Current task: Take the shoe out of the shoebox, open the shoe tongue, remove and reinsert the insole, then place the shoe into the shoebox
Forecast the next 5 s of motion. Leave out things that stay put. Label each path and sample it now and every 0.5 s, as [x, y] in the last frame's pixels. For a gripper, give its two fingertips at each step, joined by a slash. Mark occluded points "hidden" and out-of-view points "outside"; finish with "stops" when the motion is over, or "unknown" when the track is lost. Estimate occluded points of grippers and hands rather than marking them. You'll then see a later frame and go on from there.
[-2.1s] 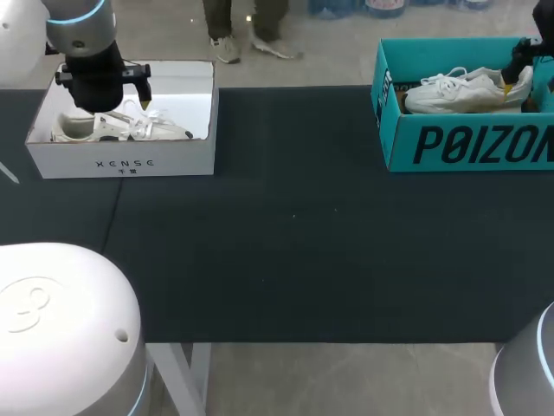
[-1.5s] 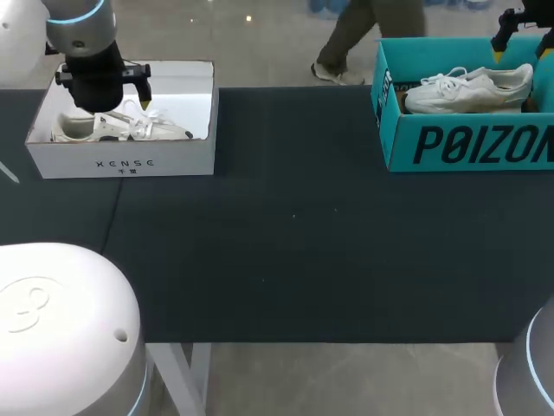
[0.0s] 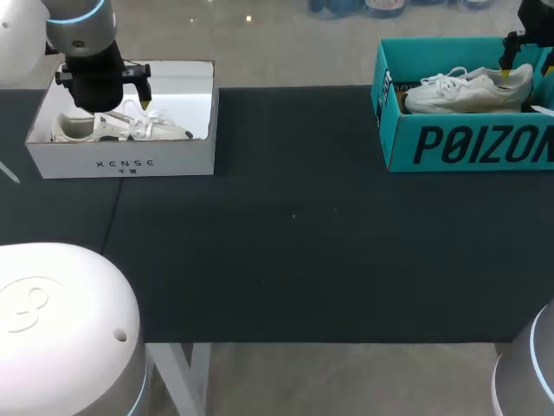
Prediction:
white sneaker: [468, 94] [468, 94] [468, 94] [468, 94] [468, 94] [470, 90] [476, 74] [482, 57] [489, 38] [480, 58] [459, 109]
robot's right gripper: [505, 77]/[540, 74] [504, 76]/[539, 72] [507, 80]/[540, 76] [520, 80]/[530, 79] [520, 78]/[535, 76] [527, 77]/[529, 77] [530, 70]/[533, 70] [541, 40]/[544, 40] outside outside [540, 96]/[543, 96]

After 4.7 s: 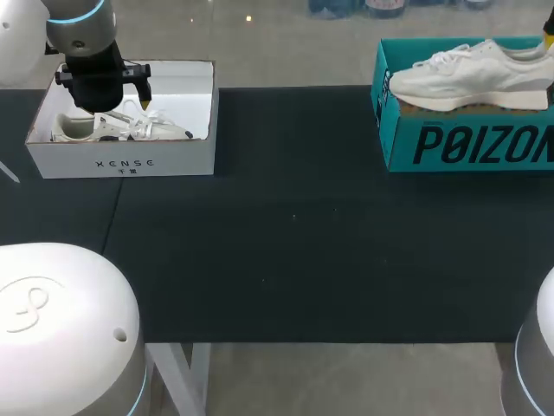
white sneaker: [473, 76] [449, 132] [421, 169] [386, 179] [362, 192] [342, 206] [334, 220] [331, 229] stops
robot's right gripper: [550, 52]/[552, 52] [534, 117]/[538, 117] [501, 148]/[505, 148] [464, 162]/[468, 163] [430, 187]/[434, 187] [414, 190]/[418, 191] [402, 201]/[405, 201] [400, 214]/[404, 214] [399, 217]/[404, 218] [388, 208]/[423, 208] [405, 224]/[440, 204]

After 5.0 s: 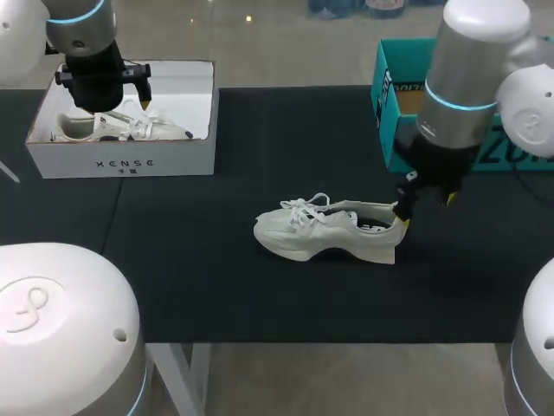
robot's right gripper: [405, 224]/[440, 204] [412, 221]/[440, 193] [456, 223]/[463, 188] [463, 225]/[466, 189] [464, 226]/[467, 190] [474, 231]/[472, 198] [467, 248]/[460, 212] [452, 252]/[449, 216] [438, 256]/[436, 221] [426, 253]/[425, 217] [407, 252]/[405, 216]

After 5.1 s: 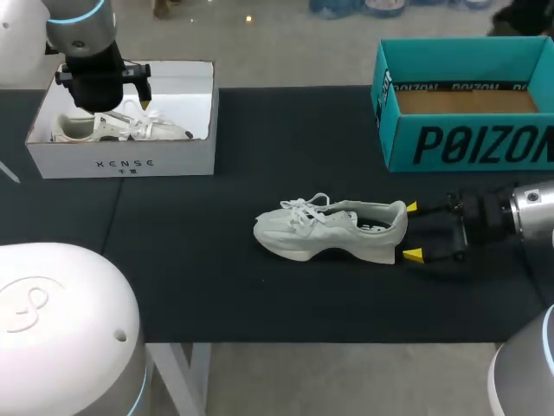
robot's left gripper: [140, 106]/[95, 111] [140, 106]/[95, 111] [140, 106]/[95, 111] [140, 106]/[95, 111] [140, 106]/[95, 111] [157, 111]/[112, 116] [196, 133]/[152, 148] [196, 129]/[159, 149] [205, 146]/[184, 176] [216, 175]/[220, 211] [207, 174]/[232, 204]
robot's right gripper: [404, 254]/[401, 219] [392, 256]/[388, 221] [392, 257]/[389, 223] [387, 256]/[384, 223] stops

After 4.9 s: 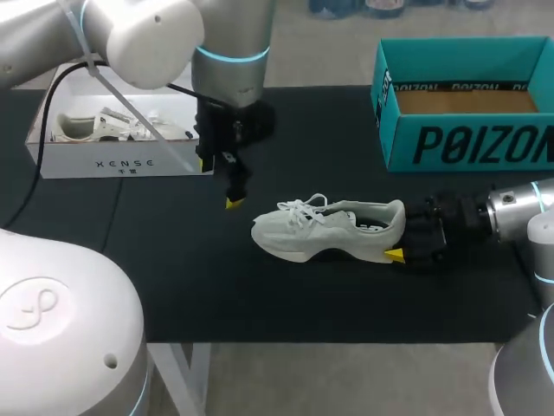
robot's left gripper: [208, 174]/[230, 205] [209, 176]/[247, 199] [241, 205]/[289, 215] [279, 190]/[324, 199] [312, 202]/[354, 213] [316, 211]/[357, 223] [307, 215]/[347, 227] [314, 215]/[327, 219] [304, 205]/[306, 205] [287, 208]/[303, 210] [287, 213]/[330, 217]

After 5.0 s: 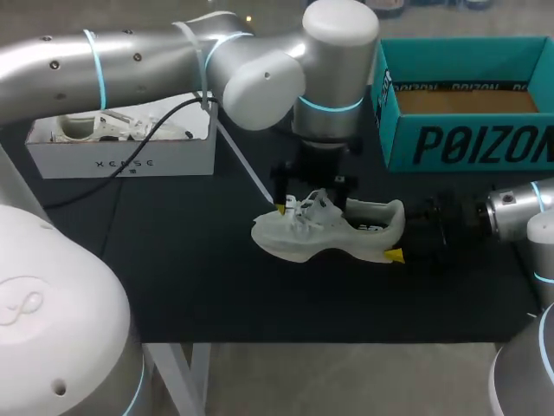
robot's left gripper: [287, 213]/[330, 217] [308, 213]/[325, 215] [300, 213]/[301, 213] [295, 212]/[310, 213] [298, 187]/[340, 203] [312, 180]/[342, 211] [323, 179]/[333, 216] [344, 197]/[347, 214] [352, 230]/[352, 230] [361, 221]/[361, 221] [355, 231]/[355, 231]

